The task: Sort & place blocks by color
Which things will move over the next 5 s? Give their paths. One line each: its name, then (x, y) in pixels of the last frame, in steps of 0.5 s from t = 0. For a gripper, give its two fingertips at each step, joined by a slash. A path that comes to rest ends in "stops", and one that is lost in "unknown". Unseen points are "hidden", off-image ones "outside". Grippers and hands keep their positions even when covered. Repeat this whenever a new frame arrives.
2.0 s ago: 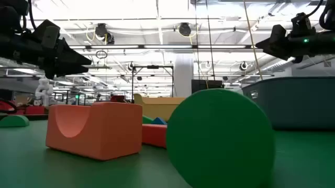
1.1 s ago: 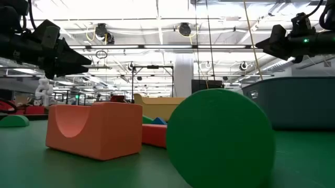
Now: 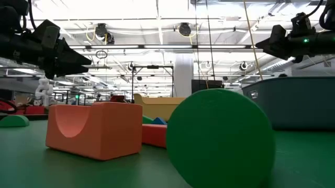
robot's left gripper: (89, 69)/(92, 62) (89, 69)/(92, 62) (89, 69)/(92, 62) (89, 69)/(92, 62) (91, 64)/(93, 54) (91, 47)/(93, 32) (89, 50)/(92, 36) (94, 25)/(93, 8) (99, 2)/outside (109, 10)/outside outside
robot's right gripper: (255, 51)/(262, 55) (256, 48)/(263, 50) (257, 44)/(262, 53) (261, 44)/(264, 57) (263, 44)/(263, 58) (263, 43)/(263, 57) (262, 45)/(263, 59) (263, 35)/(261, 50) (241, 8)/(240, 24) (223, 2)/(221, 17) outside

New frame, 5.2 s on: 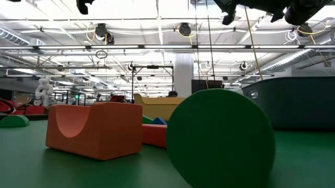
small blue block: hidden hidden hidden hidden hidden hidden hidden hidden hidden (211, 73) (241, 79)
robot's right gripper: outside outside outside (187, 32)/(187, 46) (190, 76)/(187, 80) (193, 112)/(190, 109) (187, 124)/(185, 119) (186, 123)/(185, 122) (181, 93)/(181, 95) (214, 64)/(216, 65) (249, 85)/(253, 85)

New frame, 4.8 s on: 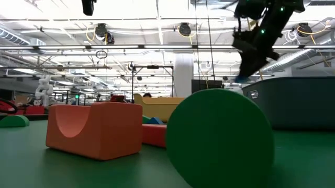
green half-round block: (14, 121) (14, 121) (14, 121) (14, 121) (14, 121) (14, 121) (13, 121) (9, 121) (36, 109) (108, 55) (155, 18)
robot's left gripper: outside outside (118, 37)/(124, 21) (67, 73)/(73, 54) (20, 97)/(25, 91) (6, 115)/(14, 116) (12, 119)/(15, 122) (4, 128)/(6, 132) (33, 113)/(38, 112) (139, 47)/(143, 38) (160, 21)/(161, 10)
robot's right gripper: (241, 77)/(245, 77) (256, 95)/(263, 95) (249, 94)/(258, 95) (216, 60)/(224, 70) (209, 42)/(215, 54) (209, 42)/(215, 54) (209, 42)/(215, 54) (209, 42)/(215, 54) (208, 39)/(214, 52) (196, 9)/(198, 27) outside/(186, 13)

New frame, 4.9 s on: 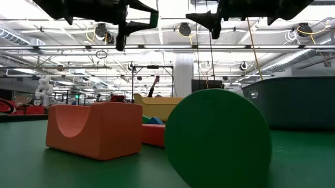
green half-round block: (154, 19) (158, 11) (160, 6) (176, 5) (180, 4) (180, 3) (180, 3) (180, 4) (181, 7) (181, 10) (191, 23)
robot's left gripper: (157, 24)/(159, 13) (162, 16)/(162, 5) (163, 10)/outside (180, 14)/(181, 2) (183, 10)/outside (183, 11)/outside (183, 10)/outside (183, 11)/outside (183, 14)/outside (183, 17)/outside (183, 18)/outside
robot's right gripper: outside/(187, 15) outside/(186, 5) (186, 1)/(186, 14) outside/(183, 10) (184, 1)/(181, 11) (179, 4)/(177, 14) outside/(175, 11) (176, 4)/(175, 11) (176, 4)/(175, 11) (177, 4)/(176, 11) (182, 24)/(183, 28)

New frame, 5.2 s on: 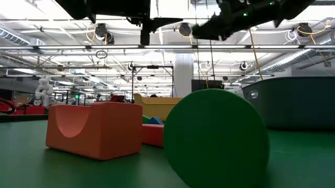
green half-round block: (197, 31) (215, 32) (225, 43) (240, 52) (259, 56) (274, 59) hidden hidden hidden hidden hidden
robot's left gripper: (183, 18)/outside (181, 25)/(182, 5) (168, 25)/(169, 9) (150, 36)/(154, 26) (137, 43)/(141, 35) (137, 43)/(140, 35) (139, 43)/(141, 33) (151, 47)/(150, 34) (150, 45)/(146, 27) (137, 73)/(135, 60) (136, 73)/(134, 66)
robot's right gripper: (193, 34)/(194, 36) (212, 35)/(214, 38) (220, 45)/(225, 49) (239, 67)/(247, 72) (241, 63)/(251, 71) (275, 57)/(291, 65) (286, 65)/(305, 74) (289, 71)/(308, 85) (282, 49)/(291, 67) (276, 36)/(278, 57) (267, 43)/(267, 61)

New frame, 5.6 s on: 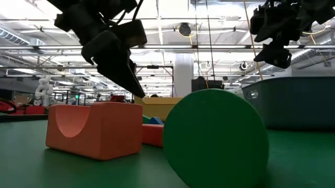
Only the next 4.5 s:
green triangular block: (145, 121) (145, 121) (145, 121) (146, 120) (153, 99) (166, 62) (175, 39) (178, 29) (178, 32) (176, 34)
robot's left gripper: (145, 97)/(142, 95) (146, 110)/(143, 113) (149, 122)/(146, 127) (149, 124)/(147, 126) (153, 108)/(152, 108) (162, 63)/(164, 61) (175, 38)/(178, 34) (177, 33)/(180, 30) (176, 36)/(180, 32) (175, 39)/(178, 37)
robot's right gripper: (257, 41)/(257, 58) (257, 41)/(257, 58) (258, 42)/(257, 59) (258, 42)/(257, 59) (258, 42)/(257, 59) (246, 37)/(251, 54) outside/(229, 23) (207, 2)/(208, 26) (193, 26)/(197, 47) (183, 26)/(184, 47)

